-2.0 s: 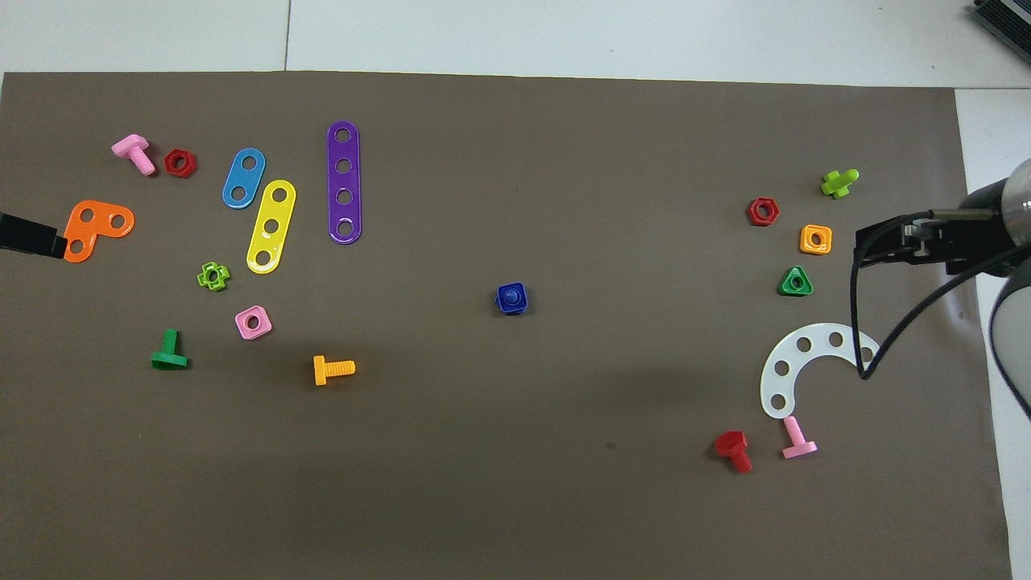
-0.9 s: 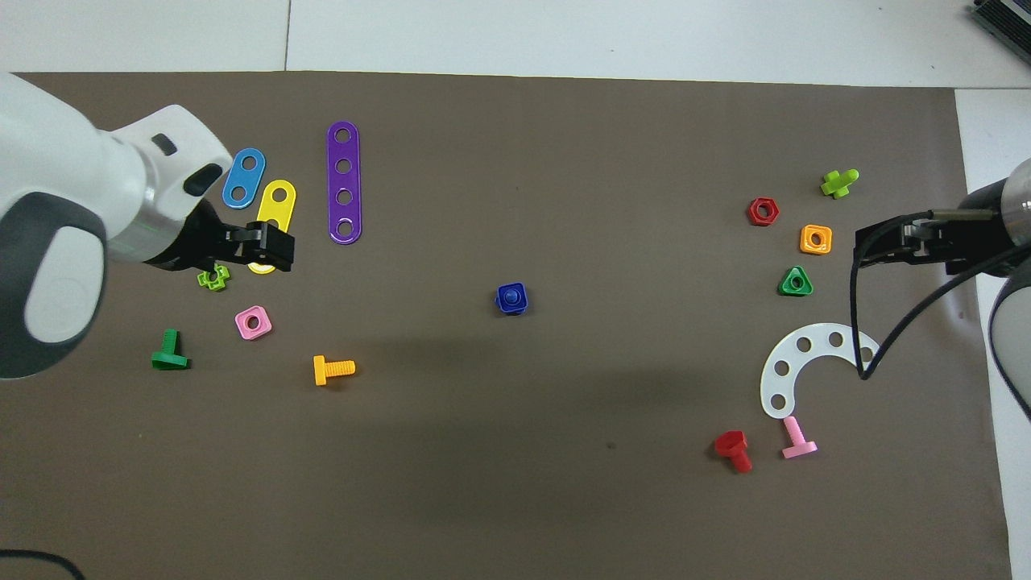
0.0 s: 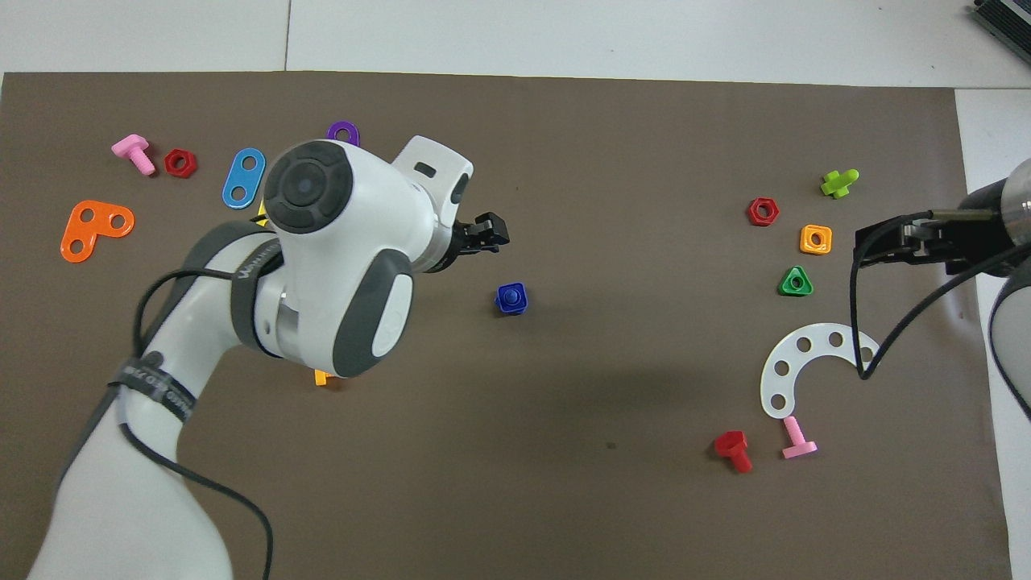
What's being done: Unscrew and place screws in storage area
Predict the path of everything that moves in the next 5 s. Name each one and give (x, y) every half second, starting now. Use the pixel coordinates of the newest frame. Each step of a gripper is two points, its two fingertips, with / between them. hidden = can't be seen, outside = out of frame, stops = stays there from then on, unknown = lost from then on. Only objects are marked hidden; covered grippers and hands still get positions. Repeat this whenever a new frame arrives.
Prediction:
blue square nut: (511, 298) (511, 298) (511, 298) (511, 298) (497, 279) (437, 256) (367, 265) (326, 294) (319, 300) stops
robot's left gripper: (529, 261)/(479, 275) (531, 282)/(489, 289) (525, 288)/(492, 293) (526, 292)/(498, 296) (511, 273)/(483, 278) (438, 237)/(409, 241) (365, 271)/(338, 268) (331, 293)/(298, 285) (319, 284)/(263, 271) (187, 293)/(124, 284) (72, 309)/outside
robot's right gripper: (947, 264)/(860, 258) (947, 264)/(860, 258) (947, 264)/(860, 258) (947, 264)/(860, 258) (947, 264)/(860, 258) (921, 255)/(838, 252) (710, 253)/(640, 244) (589, 271)/(531, 265) (541, 271)/(494, 270) (525, 280)/(487, 281) (522, 290)/(489, 292)

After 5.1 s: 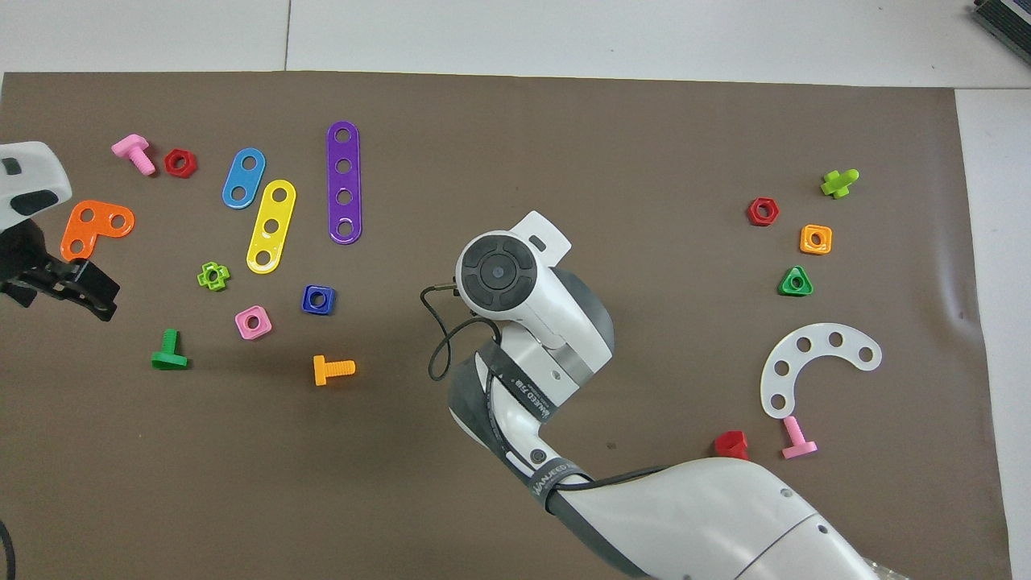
blue triangular-head screw: hidden hidden (651, 288) (691, 283) (736, 277) stops
robot's left gripper: (58, 308)/outside outside (16, 227)/outside (61, 223)/outside (71, 214)/outside (75, 211)/outside (112, 219)/(24, 222) (131, 249)/(44, 250) (127, 249)/(37, 252) (116, 249)/(25, 253) (118, 255)/(29, 260)
robot's right gripper: (521, 291)/(491, 293) (524, 280)/(512, 280) (644, 276)/(632, 275) (723, 272)/(711, 270) (745, 271)/(734, 269) (761, 265)/(722, 260) (844, 226)/(776, 215) (920, 243)/(837, 227) (942, 261)/(855, 243) (941, 272)/(853, 254) (940, 273)/(852, 255)

